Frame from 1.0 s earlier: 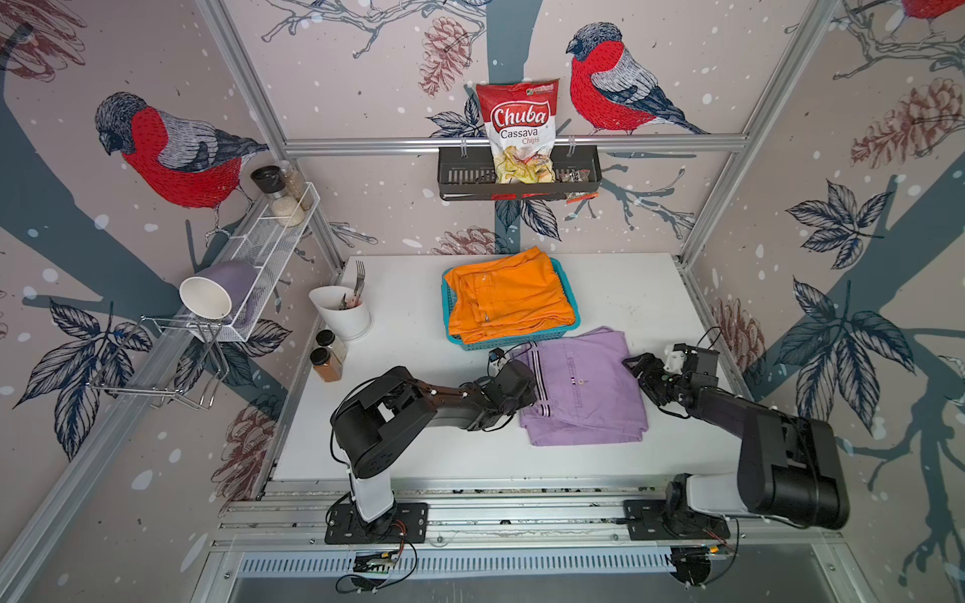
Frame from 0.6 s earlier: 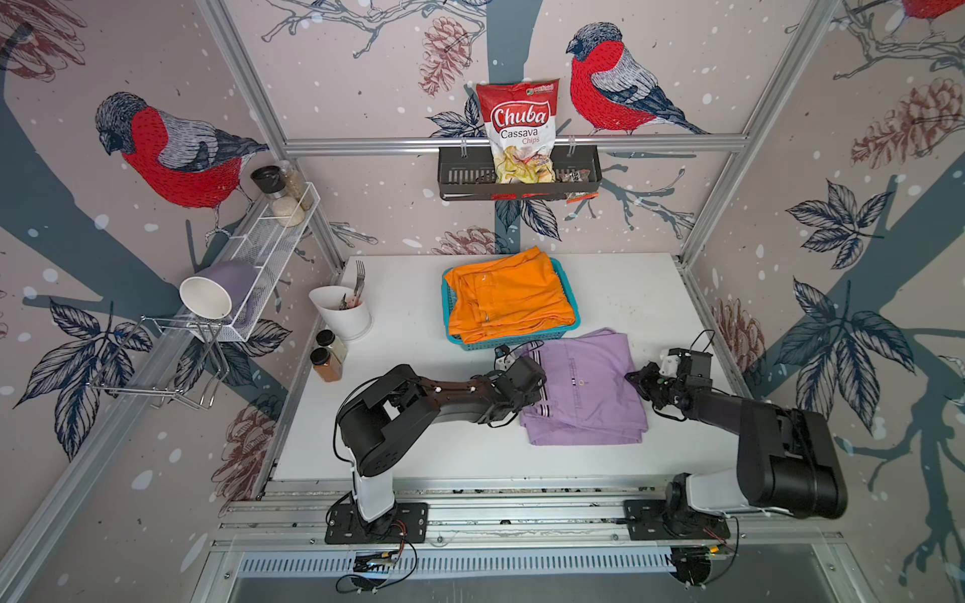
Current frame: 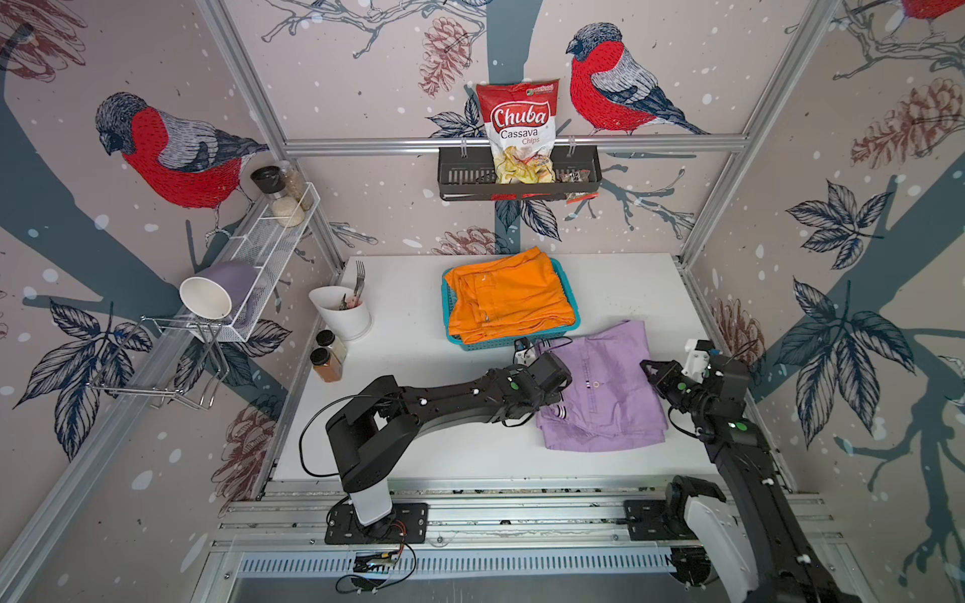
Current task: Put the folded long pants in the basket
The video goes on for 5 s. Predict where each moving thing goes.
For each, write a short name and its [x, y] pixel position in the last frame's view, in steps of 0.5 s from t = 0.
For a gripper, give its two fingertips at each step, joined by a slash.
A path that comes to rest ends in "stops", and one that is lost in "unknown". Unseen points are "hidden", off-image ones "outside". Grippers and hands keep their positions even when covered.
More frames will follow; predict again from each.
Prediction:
folded purple pants: [599, 386] [608, 363] [561, 324] [540, 297] [521, 293] [513, 292] stops
robot's left gripper: [543, 386]/[546, 386] [550, 358]/[553, 357] [505, 319]/[508, 318] [488, 294]/[491, 293] [471, 289]/[474, 288] [463, 300]/[465, 299] [435, 291]/[465, 275] [366, 348]/[396, 324] [356, 351]/[391, 333] [350, 358]/[384, 341] [362, 347]/[398, 338]
robot's right gripper: [642, 362]/[643, 364] [650, 335]/[651, 336] [609, 299]/[610, 300] [568, 264]/[569, 265] [552, 269]/[554, 270] [548, 282]/[549, 283] [554, 258]/[575, 269] [633, 301]/[663, 315] [643, 334]/[680, 343] stops

